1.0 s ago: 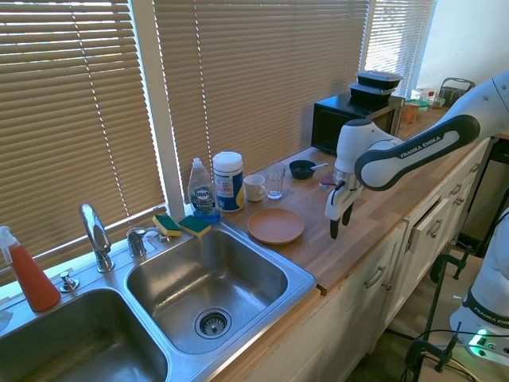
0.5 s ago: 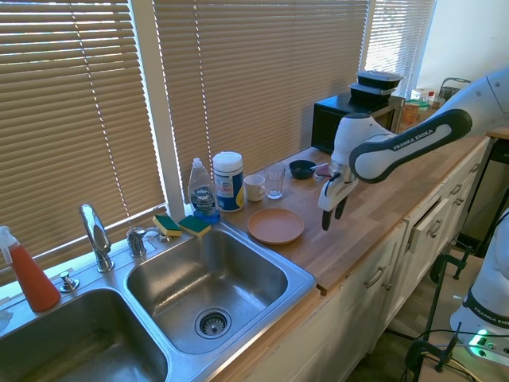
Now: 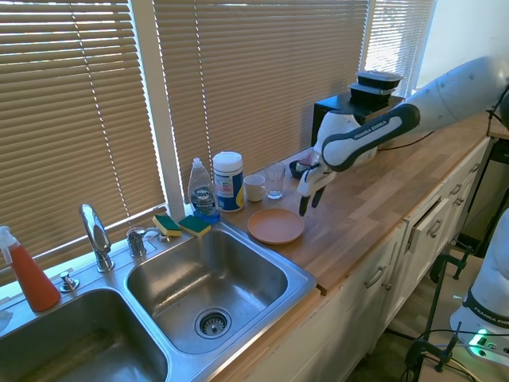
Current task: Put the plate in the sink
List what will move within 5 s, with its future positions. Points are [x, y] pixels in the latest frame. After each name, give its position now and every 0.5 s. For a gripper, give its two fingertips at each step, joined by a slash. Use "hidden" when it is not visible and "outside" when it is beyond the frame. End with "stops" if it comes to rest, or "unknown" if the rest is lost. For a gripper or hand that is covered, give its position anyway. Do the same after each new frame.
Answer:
orange plate: [275, 226] [275, 226] [275, 226] [274, 227] [273, 229] [272, 230] [273, 231] [274, 232] [257, 241] [234, 252] [212, 264]
gripper: [312, 209]/[301, 217] [296, 211]/[286, 218] [291, 215]/[281, 222] [290, 220]/[280, 226] [288, 223]/[282, 227] [286, 224]/[284, 225] [285, 224]/[284, 224] [285, 224]/[285, 224] [276, 216]/[276, 216] [262, 222]/[262, 222] [224, 244]/[224, 244]

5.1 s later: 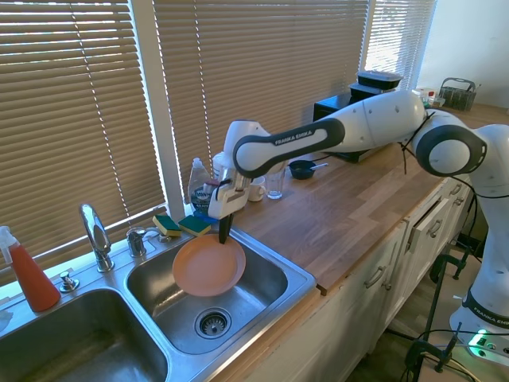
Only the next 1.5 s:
orange plate: [209, 265] [210, 286] [210, 307] [211, 324]
gripper: [221, 250]/[221, 250] [220, 284]/[220, 284] [218, 291]/[218, 291] [215, 286]/[211, 290]

